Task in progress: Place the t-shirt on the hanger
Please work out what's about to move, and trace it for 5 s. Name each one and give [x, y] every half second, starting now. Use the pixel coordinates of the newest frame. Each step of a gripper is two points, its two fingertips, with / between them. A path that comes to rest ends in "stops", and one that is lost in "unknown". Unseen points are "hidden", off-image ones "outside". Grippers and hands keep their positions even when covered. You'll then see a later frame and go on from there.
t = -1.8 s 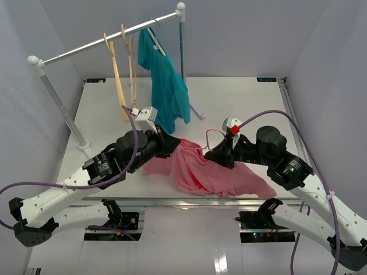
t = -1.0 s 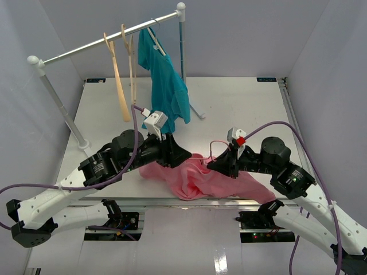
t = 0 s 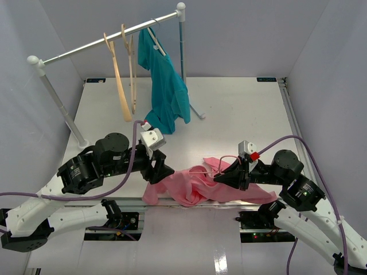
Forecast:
pink t-shirt: [205, 186] [206, 186] [205, 187] [202, 188] [201, 188] [195, 184] [194, 179] [194, 173] [195, 168] [201, 160] [207, 153]
pink wire hanger: [216, 175] [214, 174] [212, 173] [209, 172] [207, 170] [199, 163] [199, 156] [201, 149] [203, 142] [207, 136] [212, 130]
robot's left gripper: [167, 157]/[175, 171] [183, 170]/[186, 179] [189, 175]/[190, 180] [191, 179]/[191, 179] [195, 177]/[195, 177] [186, 167]/[186, 167] [179, 165]/[179, 165] [182, 160]/[182, 160] [189, 152]/[189, 152] [188, 152]/[188, 152] [171, 120]/[179, 134]
robot's right gripper: [213, 178]/[213, 177] [211, 177]/[211, 177] [207, 175]/[207, 174] [205, 174]/[205, 173] [205, 172]/[205, 171] [213, 164]/[216, 155] [217, 153]/[222, 146] [207, 148]/[212, 129] [194, 144]/[197, 125] [189, 137]/[189, 137] [207, 118]/[208, 117]

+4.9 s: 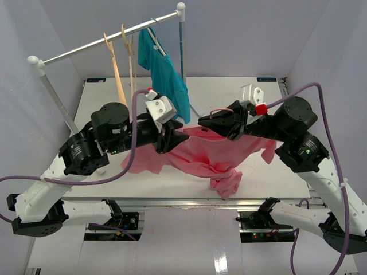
pink t-shirt: [205, 154] [215, 153] [225, 153] [225, 163] [224, 164] [224, 164] [218, 169] [211, 176] [206, 179] [200, 180] [195, 181]
pink wire hanger: [211, 131] [220, 129] [230, 128] [236, 133] [233, 133] [231, 132] [223, 140] [211, 150] [202, 153] [195, 152] [187, 151]
robot's left gripper: [183, 125]/[189, 136] [144, 118]/[155, 132] [146, 129]/[158, 139] [147, 141]/[157, 156] [160, 156]/[160, 156] [150, 148]/[150, 148] [146, 146]/[154, 152] [150, 140]/[157, 155] [189, 154]/[192, 165] [191, 161]/[191, 161] [178, 158]/[178, 158]
robot's right gripper: [199, 120]/[199, 119] [204, 112]/[204, 111] [219, 115]/[220, 114] [223, 121]/[223, 120] [219, 122]/[219, 122] [221, 119]/[221, 119] [220, 121]/[220, 120] [198, 140]/[198, 139] [189, 147]/[189, 146] [189, 149]/[189, 148] [195, 143]/[200, 127]

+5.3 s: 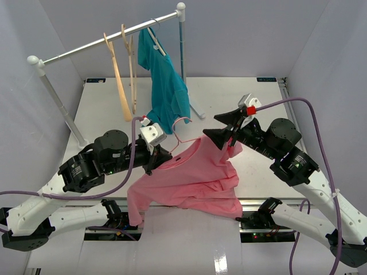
pink t-shirt: [192, 182] [188, 183] [185, 183] [181, 184] [178, 185] [174, 186] [171, 187] [167, 188] [166, 184] [161, 175] [158, 169]
pink wire hanger: [183, 151] [179, 151] [175, 151] [168, 153] [161, 154] [153, 156] [146, 157] [139, 159] [131, 153] [113, 143] [116, 131]
robot's left gripper: [172, 156]/[172, 156] [165, 157]/[165, 157] [162, 159]/[162, 159] [158, 159]/[158, 159] [155, 159]/[155, 159] [150, 160]/[150, 160] [148, 158]/[148, 158] [132, 166]/[132, 166] [125, 159]/[125, 159] [110, 149]/[110, 149] [115, 136]/[115, 136]
robot's right gripper: [204, 129]/[215, 116] [220, 131]/[231, 125] [221, 133]/[232, 127] [223, 132]/[231, 128] [217, 136]/[223, 132] [226, 129]/[226, 129] [219, 134]/[232, 127] [222, 137]/[235, 130] [222, 139]/[235, 131] [221, 141]/[234, 133] [221, 144]/[233, 134]

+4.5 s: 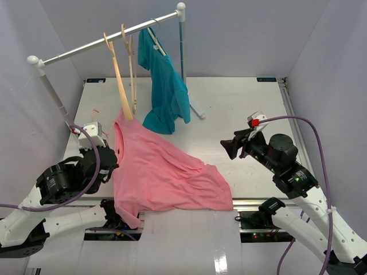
pink t-shirt: [161, 175] [158, 169] [154, 161] [145, 145] [130, 138] [122, 136] [120, 134] [118, 126] [113, 124] stops
pink wire hanger: [113, 143] [116, 131] [112, 114] [103, 95] [88, 85] [80, 81] [80, 78] [80, 72] [74, 74] [71, 79] [72, 81]
robot's left gripper: [112, 150]/[112, 150] [114, 138]/[114, 138] [115, 126]/[115, 126] [106, 108]/[106, 108] [90, 95]/[90, 95] [82, 92]/[82, 92] [84, 91]/[84, 91] [85, 78]/[85, 78] [72, 80]/[72, 80] [79, 85]/[79, 85] [77, 89]/[98, 81]
robot's right gripper: [221, 141]/[234, 132] [221, 144]/[234, 134] [222, 144]/[234, 134] [222, 144]/[234, 135] [221, 148]/[232, 138] [221, 151]/[232, 140] [219, 151]/[230, 141] [219, 149]/[231, 139] [220, 149]/[232, 139] [222, 150]/[233, 139] [220, 156]/[233, 143]

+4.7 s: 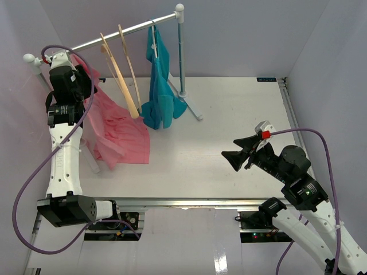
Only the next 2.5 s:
robot's left gripper: [76, 88]/[89, 82] [73, 91]/[96, 84] [108, 105]/[126, 108] [113, 98]/[130, 103] [198, 105]/[215, 118] [169, 137]/[187, 147]
robot's right gripper: [222, 151]/[233, 140] [219, 160]/[232, 147] [218, 156]/[231, 145] [219, 149]/[235, 141] [221, 147]/[237, 140] [228, 143]/[245, 140]

